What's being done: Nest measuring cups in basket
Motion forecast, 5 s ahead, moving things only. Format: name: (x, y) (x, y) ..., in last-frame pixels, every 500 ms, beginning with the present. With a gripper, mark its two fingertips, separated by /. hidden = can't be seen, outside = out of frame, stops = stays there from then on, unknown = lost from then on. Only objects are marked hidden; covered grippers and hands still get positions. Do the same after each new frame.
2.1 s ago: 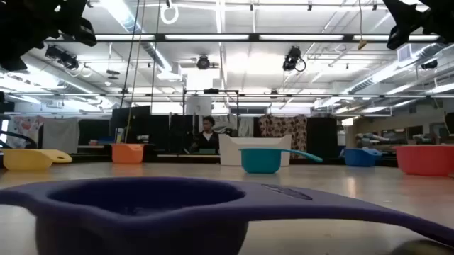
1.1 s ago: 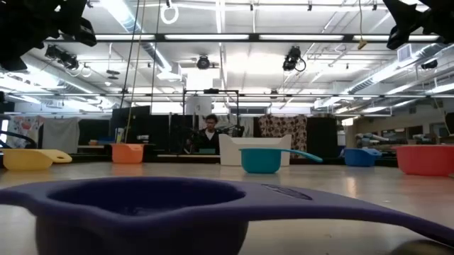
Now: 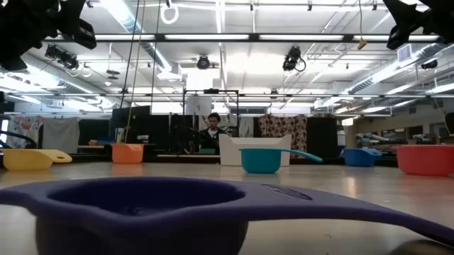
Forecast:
robot's left gripper: outside outside (109, 31)/(107, 23) (130, 45)/(130, 44) (136, 42)/(137, 42) (135, 42)/(137, 39) (129, 62)/(138, 55) (147, 90)/(157, 86) (144, 107)/(154, 104) (142, 115)/(153, 114) (137, 129)/(148, 130)

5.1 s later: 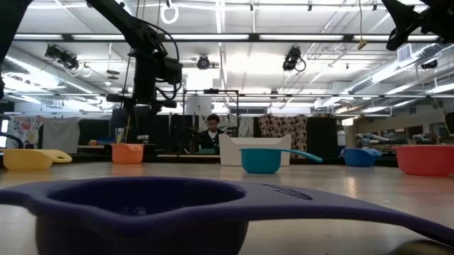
orange measuring cup: (128, 153) (128, 153) (128, 153) (128, 153) (125, 153) (127, 153) (135, 153) (144, 153) stops
robot's left gripper: (136, 131)/(146, 132) (135, 132)/(146, 133) (134, 133)/(145, 134) (132, 148)/(143, 150) (135, 150)/(140, 151) (139, 151)/(140, 151) (145, 151)/(145, 151) (150, 152)/(152, 152) (156, 153)/(161, 152) (146, 148)/(151, 148) (155, 100)/(161, 98)

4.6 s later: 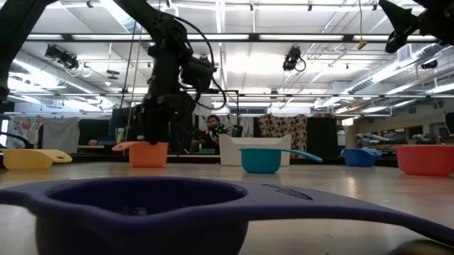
blue measuring cup: (361, 157) (361, 157) (361, 157) (361, 157) (361, 157) (361, 157) (361, 157) (361, 157) (361, 157) (356, 142) (349, 118)
robot's left gripper: (147, 143)/(152, 143) (160, 85)/(167, 81) outside outside outside stops
robot's right gripper: outside/(377, 3) outside outside/(361, 5) (331, 15)/(333, 25) (326, 64)/(333, 69) (322, 95)/(332, 97) (343, 129)/(353, 127) (346, 148)/(356, 145) (345, 157)/(354, 154) (348, 156)/(349, 156) (345, 136)/(346, 136)

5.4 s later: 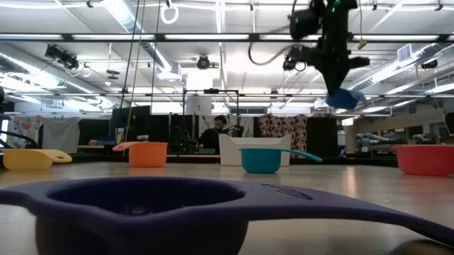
blue measuring cup: (344, 98) (277, 75) (250, 67) (248, 64) (244, 58) (239, 43) (237, 37) (237, 35) (231, 37) (219, 41) (193, 35)
robot's left gripper: outside outside (168, 12)/outside (232, 44)/(236, 35) (239, 48)/(243, 44) (242, 47)/(246, 43) (241, 65)/(246, 62) (243, 68)/(243, 68) (237, 65)/(238, 65) (213, 66)/(213, 66) (185, 44)/(185, 43)
robot's right gripper: (330, 95)/(331, 95) (264, 65)/(265, 66) (240, 56)/(241, 57) (239, 54)/(240, 54) (237, 46)/(237, 47) (231, 28)/(232, 29) (227, 19)/(227, 20) (228, 23)/(229, 24) (224, 17)/(226, 21) outside outside

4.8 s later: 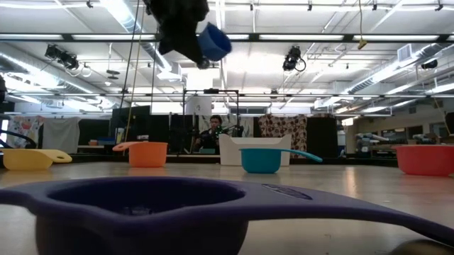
blue measuring cup: (212, 43) (165, 23) (145, 7) (158, 32) (150, 84) (140, 109) (137, 116) (137, 126) (141, 135) (145, 134) (148, 134)
robot's left gripper: (201, 60)/(201, 60) (157, 19)/(157, 19) outside (158, 20)/(158, 20) (153, 68)/(153, 68) (143, 98)/(143, 98) (142, 102)/(142, 102) (141, 125)/(141, 124) (139, 143)/(140, 141) (151, 107)/(151, 101) (143, 109)/(143, 103)

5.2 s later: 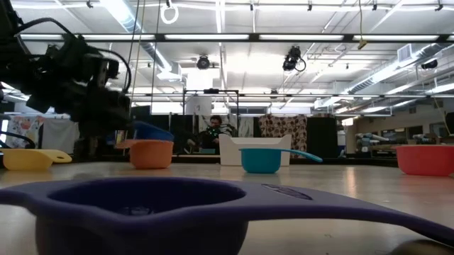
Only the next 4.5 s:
orange measuring cup: (148, 153) (144, 152) (139, 151) (137, 152) (137, 154) (135, 154) (134, 153) (140, 153) stops
blue measuring cup: (150, 134) (144, 134) (139, 135) (137, 139) (136, 143) (135, 142) (132, 142) (138, 147) stops
robot's left gripper: (130, 132)/(131, 126) (121, 144)/(124, 138) (123, 130)/(125, 123) (114, 150)/(117, 144) (113, 148)/(116, 141) (107, 152)/(109, 146) (102, 158)/(102, 153) (111, 135)/(110, 130) (121, 72)/(120, 67) outside

